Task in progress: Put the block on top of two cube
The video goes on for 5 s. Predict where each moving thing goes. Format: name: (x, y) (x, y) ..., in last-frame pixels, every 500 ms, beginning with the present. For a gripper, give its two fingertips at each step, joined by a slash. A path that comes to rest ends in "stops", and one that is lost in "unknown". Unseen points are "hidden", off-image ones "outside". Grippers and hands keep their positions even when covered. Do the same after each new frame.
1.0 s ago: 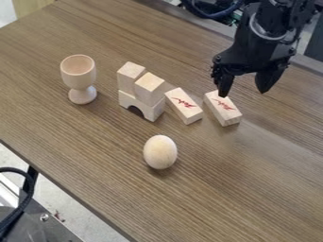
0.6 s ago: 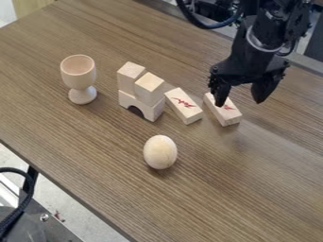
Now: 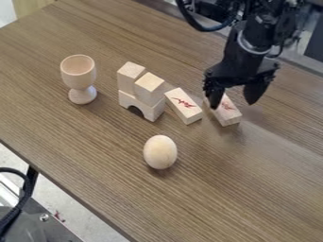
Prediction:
wooden block with red marking: (223, 108) (225, 107) (227, 104) (213, 78) (199, 52) (185, 27) (166, 35) (154, 49) (148, 59) (145, 65) (142, 71)
black robot gripper: (213, 109)/(251, 104) (211, 110)/(240, 105) (212, 108)/(235, 101) (199, 83)/(220, 75) (185, 59)/(204, 48) (172, 34)/(188, 21) (152, 43)/(168, 29) (140, 58)/(156, 43) (133, 68)/(150, 53) (129, 73)/(148, 59) (125, 79)/(145, 64)

